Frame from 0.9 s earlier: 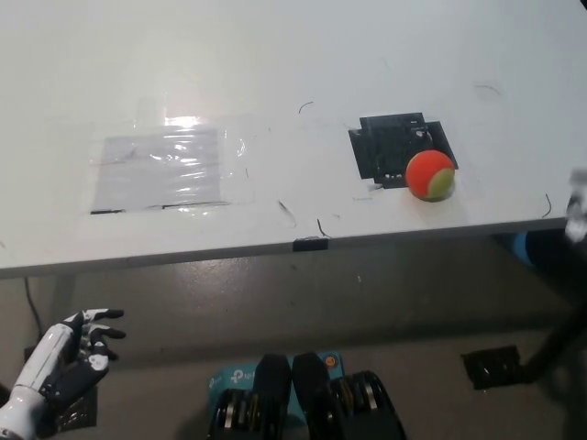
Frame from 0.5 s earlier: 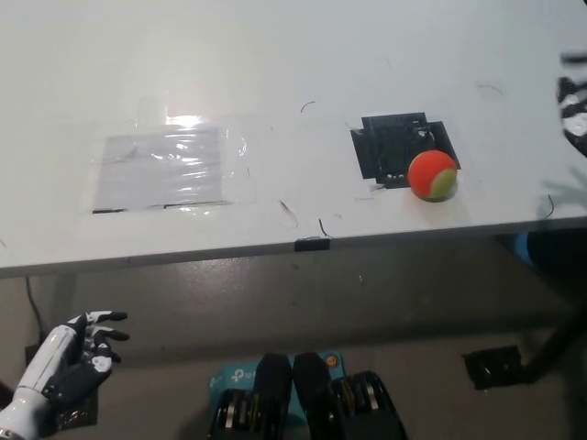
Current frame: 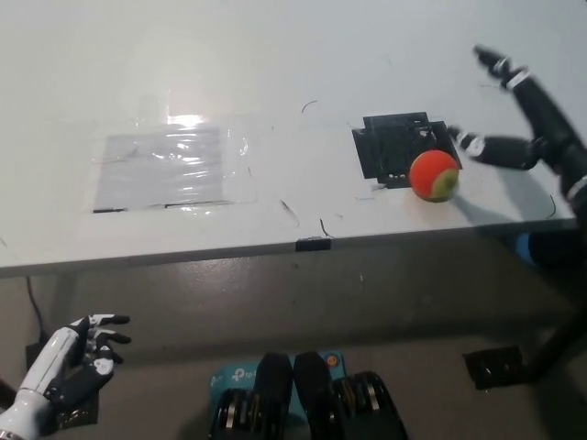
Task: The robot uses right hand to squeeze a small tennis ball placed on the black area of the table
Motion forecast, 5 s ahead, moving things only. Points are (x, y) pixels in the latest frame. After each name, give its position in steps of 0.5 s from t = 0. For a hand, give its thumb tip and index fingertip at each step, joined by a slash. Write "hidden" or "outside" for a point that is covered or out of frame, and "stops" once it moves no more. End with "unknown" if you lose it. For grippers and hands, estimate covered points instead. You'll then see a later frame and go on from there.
orange and yellow tennis ball: (432, 175) (432, 175) (427, 175) (415, 177) (414, 183) (427, 193) (454, 207) (492, 195) (505, 194) (538, 177) (538, 137)
left hand: (105, 346)/(130, 319) (108, 346)/(133, 320) (110, 344)/(134, 316) (116, 326)/(138, 298) (116, 321)/(137, 287) (119, 322)/(139, 290) (119, 323)/(140, 291) (119, 324)/(140, 294) (121, 327)/(143, 297) stops
right hand: (449, 129)/(475, 48) (422, 178)/(440, 116) (393, 181)/(414, 123) (393, 181)/(404, 145) (386, 193)/(384, 155) (397, 198)/(399, 172) (420, 203)/(429, 185) (466, 178)/(477, 168) (507, 169)/(518, 165) (559, 151)/(559, 134) (566, 108)/(552, 91)

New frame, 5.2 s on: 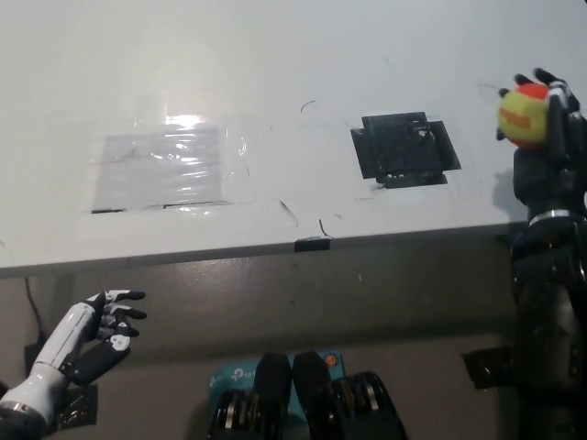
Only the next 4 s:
orange and yellow tennis ball: (529, 115) (493, 161) (457, 181) (430, 172) (415, 162) stops
left hand: (123, 324)/(146, 294) (127, 325)/(149, 298) (126, 328)/(149, 300) (126, 332)/(149, 304) (125, 330)/(149, 303) (123, 330)/(147, 303) (121, 337)/(145, 311) stops
right hand: (557, 84)/(537, 71) (489, 132)/(475, 126) (429, 168)/(442, 143) (401, 179)/(406, 137) (382, 171)/(369, 104) (356, 166)/(350, 91) (471, 172)/(464, 124) (561, 254)/(562, 240) outside

